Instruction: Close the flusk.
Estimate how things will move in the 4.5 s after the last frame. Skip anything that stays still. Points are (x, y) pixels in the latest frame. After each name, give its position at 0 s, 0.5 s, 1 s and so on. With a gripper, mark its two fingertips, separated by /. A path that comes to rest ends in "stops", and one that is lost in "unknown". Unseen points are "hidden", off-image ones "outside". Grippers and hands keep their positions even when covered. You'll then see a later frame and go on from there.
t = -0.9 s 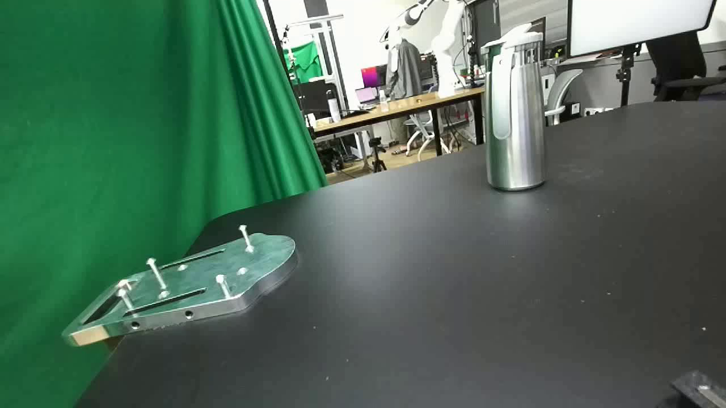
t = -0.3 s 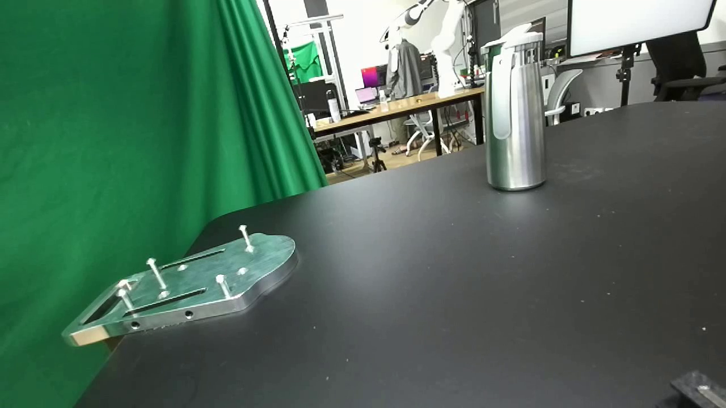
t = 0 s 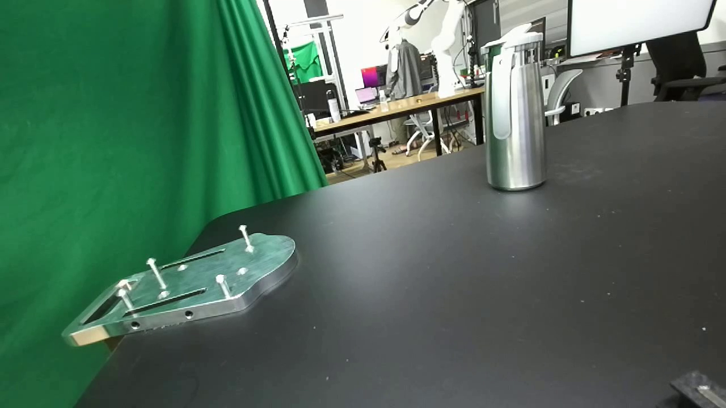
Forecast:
black robot gripper: outside outside outside outside outside (532, 12)/(540, 9) (527, 24)/(535, 22) (525, 32)/(533, 30) (522, 20)/(530, 18) outside

